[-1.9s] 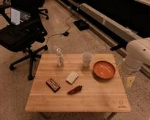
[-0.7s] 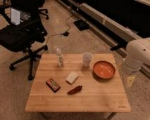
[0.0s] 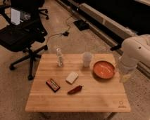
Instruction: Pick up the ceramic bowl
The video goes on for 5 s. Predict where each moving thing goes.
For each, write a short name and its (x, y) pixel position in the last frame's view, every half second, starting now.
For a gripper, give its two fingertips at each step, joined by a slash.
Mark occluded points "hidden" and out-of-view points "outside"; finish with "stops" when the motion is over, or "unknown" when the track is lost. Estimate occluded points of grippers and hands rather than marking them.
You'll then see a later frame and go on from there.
robot's right gripper: (119, 80)/(114, 71) (115, 79)/(112, 72) (113, 74)/(112, 72) (111, 74)/(110, 73) (108, 75)/(108, 74) (108, 76)/(107, 74) (107, 76)/(106, 74) (113, 76)/(105, 67) (115, 70)/(104, 59) (117, 72)/(106, 62) (120, 76)/(109, 66)

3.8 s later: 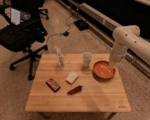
orange ceramic bowl: (104, 70) (105, 70) (105, 70) (105, 69) (105, 69) (105, 69) (106, 69) (108, 71) (111, 74) (112, 75) (112, 75)
robot's right gripper: (115, 72)/(104, 60) (116, 71)/(104, 61) (120, 74)/(109, 64) (120, 79)/(109, 68) (113, 74)/(108, 70) (112, 75)/(109, 73) (115, 80)/(106, 71) (118, 81)/(107, 70) (120, 80)/(108, 69) (123, 82)/(111, 71) (122, 86)/(110, 75)

